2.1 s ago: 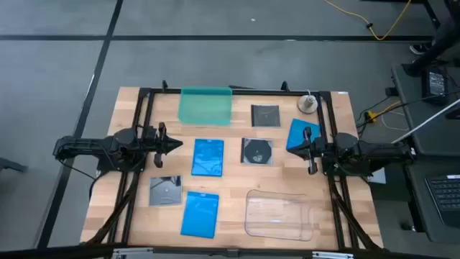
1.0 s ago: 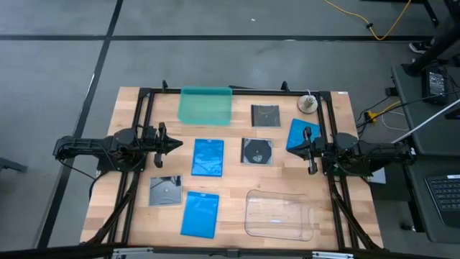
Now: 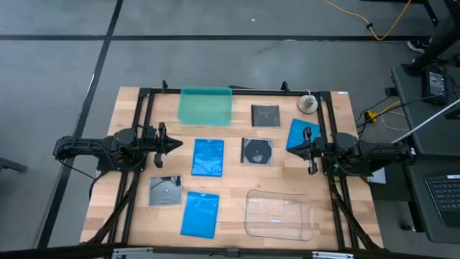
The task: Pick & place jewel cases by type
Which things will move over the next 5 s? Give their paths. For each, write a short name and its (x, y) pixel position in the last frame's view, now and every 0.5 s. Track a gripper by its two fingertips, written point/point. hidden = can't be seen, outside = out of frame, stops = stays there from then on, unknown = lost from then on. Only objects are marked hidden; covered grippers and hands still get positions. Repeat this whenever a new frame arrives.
robot's left gripper: (184, 143)/(184, 144) (184, 143)/(184, 144) (179, 132)/(179, 132) (167, 105)/(167, 106) (172, 121)/(172, 122) (178, 148)/(179, 149) (184, 153)/(185, 153) (195, 157)/(196, 158) (197, 157)/(198, 158) (198, 155)/(199, 157) (192, 154)/(196, 157)
robot's right gripper: (288, 150)/(288, 150) (291, 146)/(291, 145) (291, 140)/(291, 139) (278, 122)/(278, 121) (252, 132)/(252, 131) (235, 147)/(235, 147) (234, 154)/(234, 154) (230, 155)/(230, 155) stops

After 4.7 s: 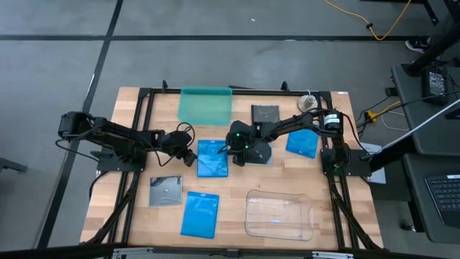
blue Blu-ray case: (213, 158) (210, 158) (211, 158) (211, 158) (211, 156) (206, 160) (203, 162) (200, 163) (200, 163) (202, 162) (206, 161)
robot's left gripper: (197, 155)/(198, 157) (192, 154)/(197, 158) (196, 155)/(202, 158) (199, 153)/(204, 156) (200, 150)/(204, 153) (208, 147)/(212, 150) (196, 156)/(201, 159) (183, 167)/(190, 169) (179, 161)/(186, 162) (182, 160)/(189, 162) (195, 155)/(201, 156)

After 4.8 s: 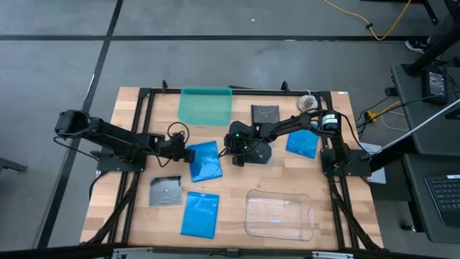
robot's left gripper: (190, 156)/(196, 157) (196, 153)/(201, 154) (194, 155)/(199, 156) (194, 154)/(200, 155) (195, 148)/(201, 149) (200, 145)/(206, 146) (206, 139)/(211, 141) (206, 139)/(211, 142) (192, 142)/(198, 144) (192, 163)/(195, 165) (196, 180)/(196, 180)

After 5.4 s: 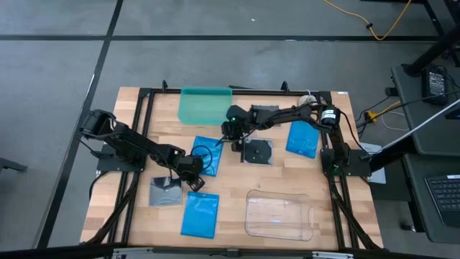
robot's left gripper: (197, 183)/(197, 183) (197, 180)/(197, 180) (192, 176)/(192, 176) (188, 165)/(188, 165) (188, 155)/(188, 155) (195, 137)/(195, 138) (205, 148)/(205, 148) (215, 160)/(215, 160) (214, 169)/(214, 169) (201, 171)/(201, 171) (195, 169)/(195, 169)
robot's right gripper: (223, 139)/(223, 138) (221, 134)/(221, 134) (222, 142)/(222, 141) (227, 151)/(227, 151) (232, 166)/(232, 166) (230, 172)/(230, 172) (228, 159)/(227, 159) (224, 145)/(223, 145) (225, 138)/(225, 138) (226, 139)/(225, 139) (227, 146)/(227, 145)

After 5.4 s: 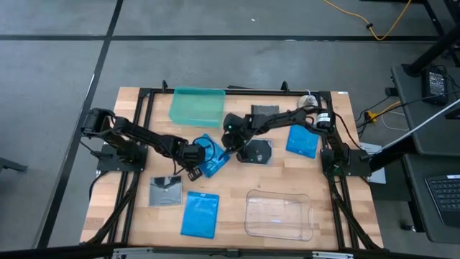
blue Blu-ray case: (207, 155) (208, 153) (208, 153) (208, 153) (208, 153) (209, 153) (209, 153) (211, 151) (211, 151) (209, 149) (205, 133)
robot's left gripper: (193, 163)/(193, 163) (193, 149)/(193, 149) (182, 142)/(182, 142) (183, 145)/(185, 146) (187, 150)/(193, 152) (191, 151)/(197, 153) (199, 149)/(205, 151) (199, 148)/(204, 149) (204, 150)/(208, 152) (207, 149)/(207, 149) (201, 138)/(201, 138)
robot's right gripper: (228, 158)/(228, 158) (224, 167)/(224, 166) (227, 163)/(226, 163) (228, 158)/(228, 157) (229, 156)/(229, 156) (228, 156)/(228, 155) (227, 155)/(227, 155) (227, 156)/(227, 155) (226, 155)/(226, 155) (226, 154)/(226, 154) (228, 128)/(228, 127)

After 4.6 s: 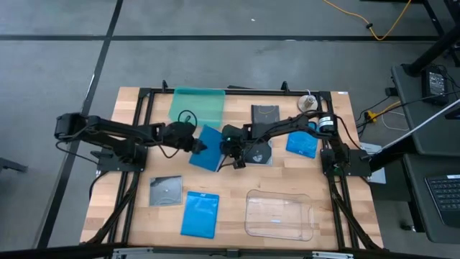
blue Blu-ray case: (208, 148) (204, 130) (205, 109) (211, 88) (204, 83) (198, 80) (193, 82) (192, 89) (192, 93) (189, 99) (184, 100)
robot's left gripper: (207, 147)/(207, 147) (200, 134)/(200, 134) (198, 103)/(198, 103) (203, 90)/(203, 90) (195, 80)/(195, 80) (191, 79)/(192, 80) (187, 85)/(187, 85) (187, 89)/(187, 90) (184, 92)/(184, 93) (182, 104)/(183, 105) (179, 103)/(179, 103)
robot's right gripper: (226, 151)/(226, 151) (228, 123)/(228, 123) (232, 115)/(232, 115) (232, 117)/(232, 116) (235, 117)/(235, 116) (245, 108)/(245, 108) (255, 103)/(255, 102) (257, 102)/(257, 102) (257, 104)/(257, 103) (257, 104)/(257, 104) (259, 108)/(259, 107)

